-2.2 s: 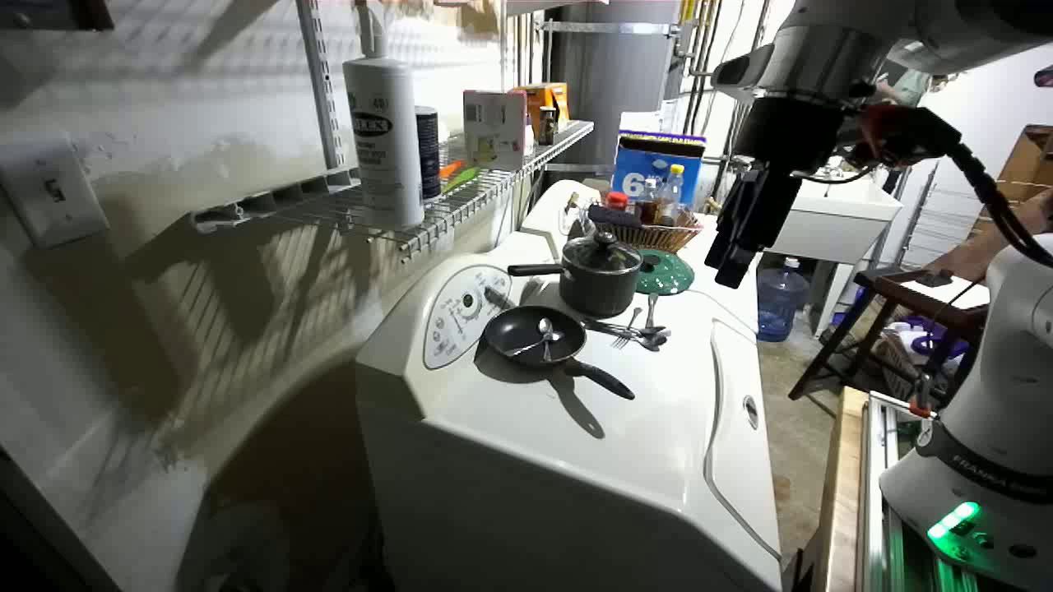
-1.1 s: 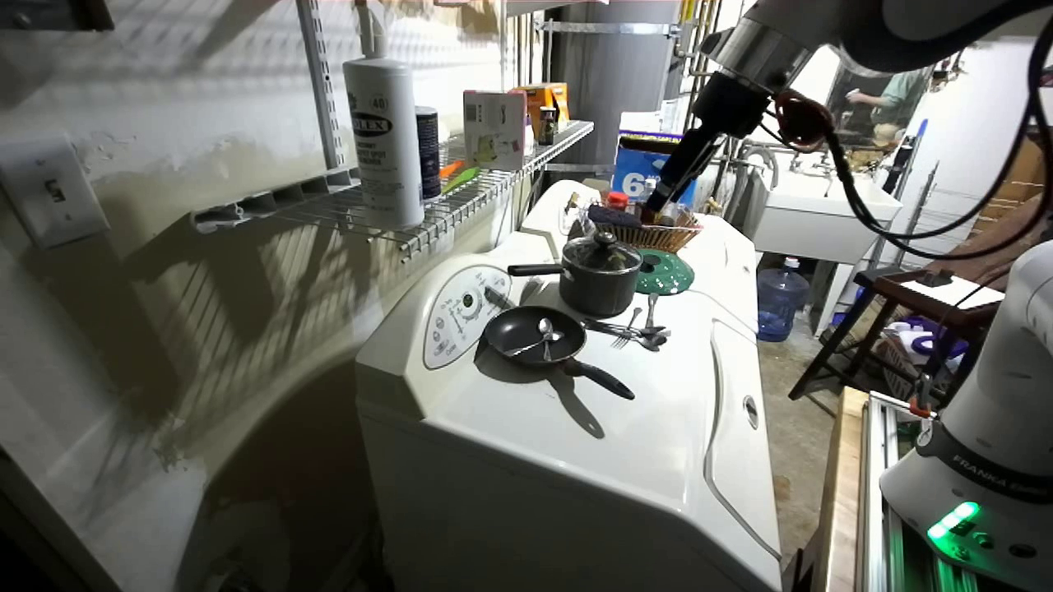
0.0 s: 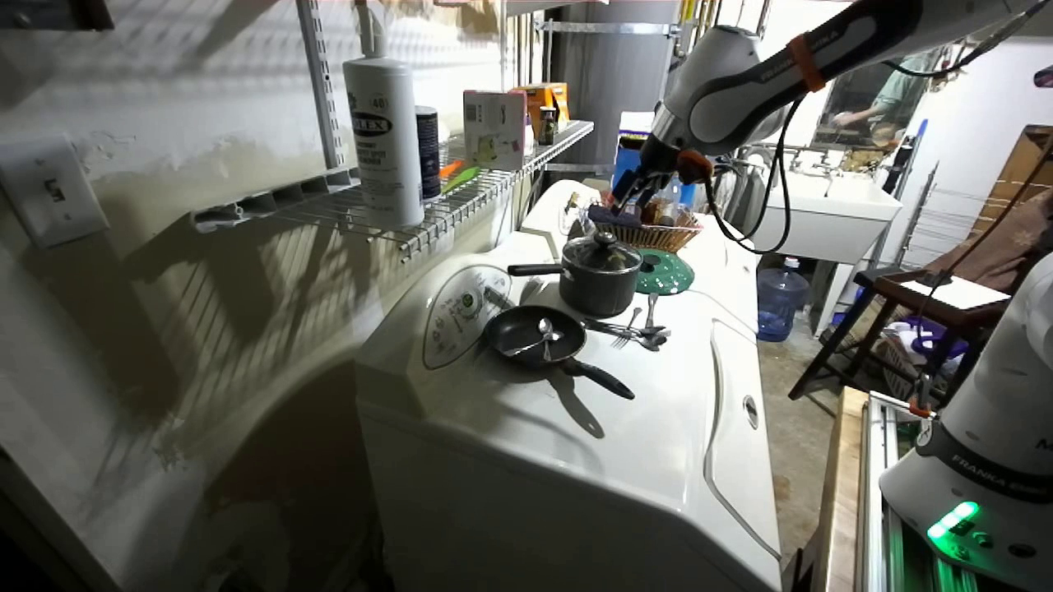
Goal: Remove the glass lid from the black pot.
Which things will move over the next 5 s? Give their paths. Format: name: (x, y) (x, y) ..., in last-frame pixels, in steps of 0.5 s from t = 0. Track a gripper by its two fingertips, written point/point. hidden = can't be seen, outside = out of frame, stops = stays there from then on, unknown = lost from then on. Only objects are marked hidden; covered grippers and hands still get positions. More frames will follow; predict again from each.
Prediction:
glass lid: (601, 253) (601, 253) (601, 253) (601, 253) (601, 253) (601, 253) (601, 253) (601, 253) (601, 253) (603, 245) (619, 224)
gripper: (640, 205)/(615, 214) (634, 218)/(609, 228) (634, 217)/(609, 227) (629, 224)/(605, 234) (617, 231)/(593, 242) (608, 234)/(590, 242) (607, 235)/(591, 241) (610, 235)/(592, 243) (608, 238)/(592, 244) (609, 231)/(593, 237) (623, 206)/(606, 211)

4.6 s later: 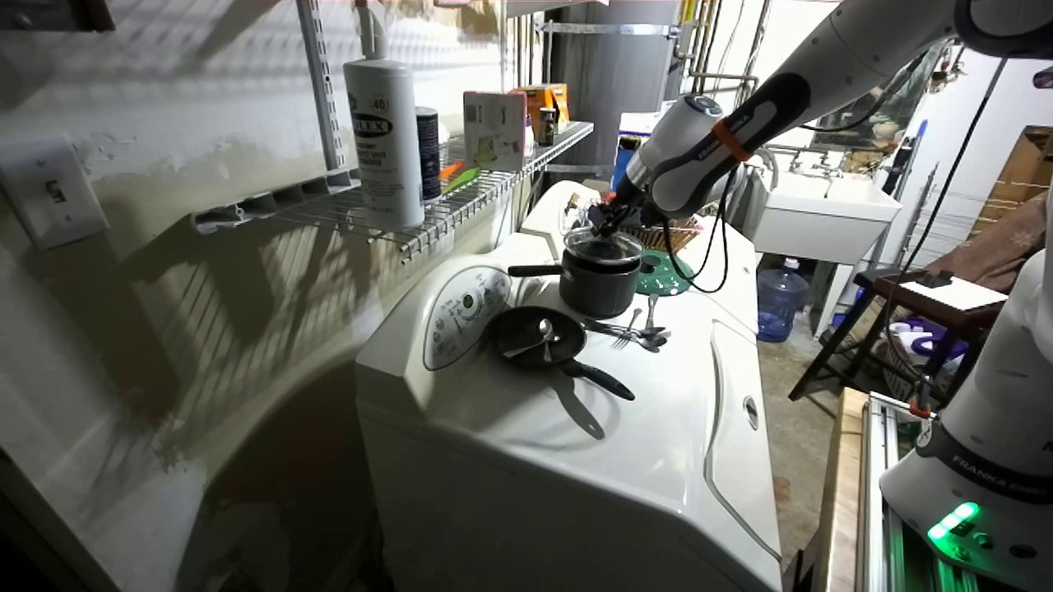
glass lid: (604, 243) (623, 219) (637, 219) (650, 226) (651, 240) (651, 254) (651, 265) stops
gripper: (609, 227)/(594, 233) (629, 201)/(611, 205) (654, 194)/(635, 197) (660, 214)/(641, 218) (665, 227)/(645, 231) (661, 242)/(642, 247) (656, 246)/(637, 250) (658, 245)/(636, 249) (660, 234)/(629, 239) (640, 198)/(609, 202) (631, 192)/(601, 195)

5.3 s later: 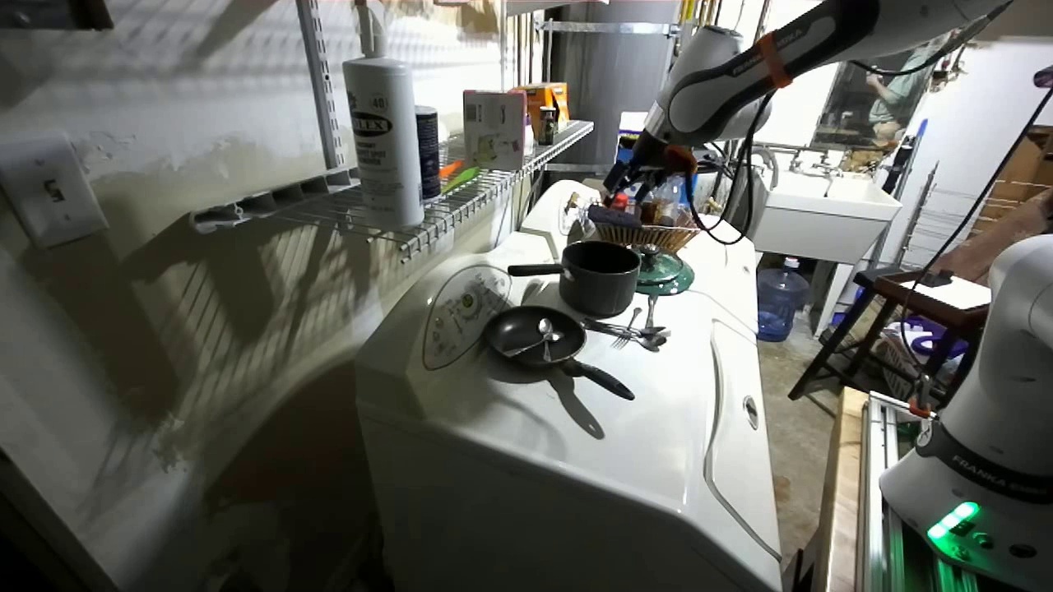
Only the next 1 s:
gripper: (637, 200)/(608, 205) (665, 220)/(645, 224) (672, 220)/(655, 224)

